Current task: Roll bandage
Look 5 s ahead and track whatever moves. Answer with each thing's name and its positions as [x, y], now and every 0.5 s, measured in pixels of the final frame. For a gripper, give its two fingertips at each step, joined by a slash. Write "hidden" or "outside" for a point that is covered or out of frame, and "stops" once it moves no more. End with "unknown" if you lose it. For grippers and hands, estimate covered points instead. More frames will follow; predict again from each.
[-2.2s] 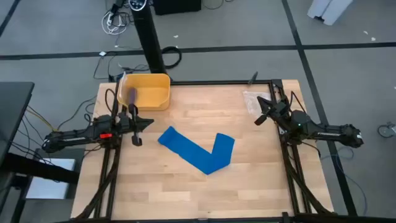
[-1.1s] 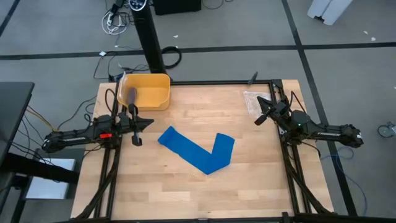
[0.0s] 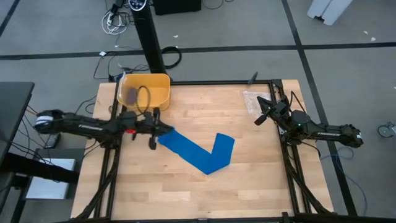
robot's left gripper: [175, 129]/[175, 130] [191, 131]/[191, 131] [198, 133]/[198, 133] [218, 132]/[218, 133] [219, 129]/[219, 132] [218, 130]/[219, 133] [218, 132]/[218, 134] [220, 139]/[220, 139] [229, 154]/[229, 154] [233, 172]/[233, 172] [238, 186]/[238, 186]
robot's right gripper: [257, 97]/[257, 97] [257, 97]/[258, 97] [258, 96]/[258, 96] [258, 96]/[258, 96] [258, 96]/[258, 96] [256, 98]/[256, 98] [256, 98]/[256, 98] [256, 98]/[256, 98] [255, 99]/[255, 98] [252, 104]/[252, 103] [251, 106]/[251, 105]

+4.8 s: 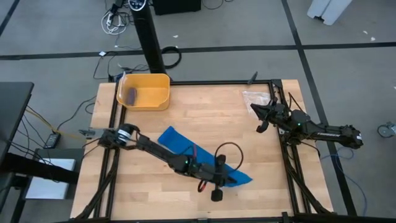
robot's left gripper: [236, 183]/[236, 183] [238, 187]/[238, 189] [239, 186]/[239, 193] [229, 192]/[229, 194] [227, 175]/[227, 180] [191, 162]/[192, 162] [177, 154]/[177, 154] [180, 158]/[180, 158] [154, 154]/[155, 154] [160, 152]/[161, 153] [162, 144]/[165, 144]
robot's right gripper: [251, 105]/[251, 105] [250, 107]/[250, 106] [249, 110]/[249, 108] [243, 135]/[243, 134] [242, 135]/[242, 134] [241, 137]/[241, 135] [238, 139]/[238, 136] [236, 140]/[235, 137] stops

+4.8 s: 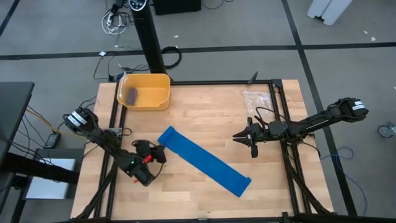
blue bandage: [204, 161] [204, 161] [205, 161] [205, 161] [205, 160] [202, 158] [203, 156] [205, 148] [199, 130] [193, 112] [192, 106]
robot's left gripper: [162, 146]/[165, 146] [162, 145]/[166, 146] [161, 143]/[165, 144] [162, 140]/[165, 140] [163, 137]/[166, 137] [162, 131]/[165, 132] [170, 129]/[170, 129] [183, 123]/[183, 123] [181, 107]/[181, 107] [177, 97]/[177, 97] [176, 94]/[176, 94]
robot's right gripper: [233, 139]/[233, 136] [233, 139]/[233, 136] [233, 139]/[233, 136] [233, 139]/[233, 136] [233, 139]/[233, 136] [233, 139]/[233, 136] [233, 141]/[233, 138] [231, 144]/[230, 141] [233, 152]/[232, 148] [230, 160]/[229, 155] [217, 160]/[216, 155]

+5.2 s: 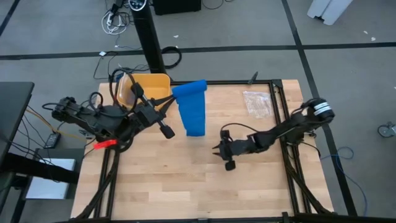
blue bandage: [192, 105] [191, 103] [191, 103] [191, 111] [192, 117] [196, 123] [200, 124] [209, 108] [211, 102] [207, 102] [202, 147]
robot's left gripper: [177, 95]/[177, 95] [177, 91]/[178, 91] [178, 91]/[178, 91] [178, 90]/[178, 90] [180, 93]/[180, 93] [184, 107]/[184, 107] [183, 119]/[184, 119] [187, 130]/[187, 130] [191, 140]/[191, 141] [193, 151]/[193, 151] [199, 153]/[199, 153]
robot's right gripper: [213, 152]/[212, 148] [204, 140]/[204, 136] [203, 135]/[203, 133] [206, 145]/[206, 145] [211, 159]/[211, 159] [214, 148]/[214, 148] [223, 116]/[223, 116] [229, 84]/[229, 84] [233, 54]/[233, 54] [226, 44]/[228, 43] [226, 57]/[231, 52]

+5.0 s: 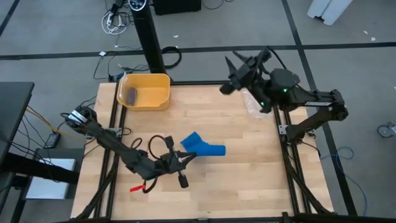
blue bandage: [202, 147] [206, 141] [202, 132] [199, 126] [198, 127] [197, 131] [199, 142] [198, 155] [203, 147] [206, 138] [206, 131]
robot's left gripper: [199, 153]/[199, 153] [195, 138]/[195, 138] [187, 124]/[187, 124] [187, 122]/[187, 122] [185, 118]/[185, 118] [180, 109]/[180, 110] [172, 102]/[172, 102] [173, 121]/[173, 121] [181, 138]/[181, 138] [189, 149]/[189, 149] [192, 160]/[192, 160]
robot's right gripper: [226, 57]/[231, 52] [224, 98]/[224, 98] [221, 129]/[221, 128] [210, 146]/[209, 136] [200, 150]/[198, 142] [204, 170]/[204, 170] [219, 195]/[219, 195] [217, 191]/[217, 191] [224, 156]/[224, 156] [220, 116]/[220, 116] [208, 90]/[208, 90]

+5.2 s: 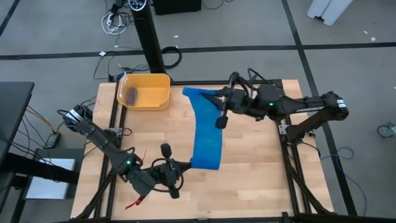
blue bandage: [206, 128] [207, 131] [207, 135] [207, 141] [205, 159] [205, 169] [204, 155] [203, 147] [202, 145] [202, 151] [202, 156]
robot's left gripper: [193, 164]/[193, 164] [194, 168]/[194, 168] [194, 169]/[194, 169] [195, 171]/[195, 171] [195, 177]/[195, 177] [192, 165]/[192, 165] [189, 153]/[189, 153] [188, 147]/[188, 148] [188, 142]/[188, 142] [184, 129]/[184, 129] [181, 132]/[181, 132]
robot's right gripper: [201, 94]/[202, 92] [199, 101]/[202, 91] [200, 112]/[203, 101] [205, 110]/[208, 103] [205, 116]/[207, 108] [226, 136]/[224, 127] [222, 157]/[220, 149] [211, 163]/[209, 150] [204, 164]/[204, 162] [214, 191]/[214, 191] [218, 191]/[218, 191]

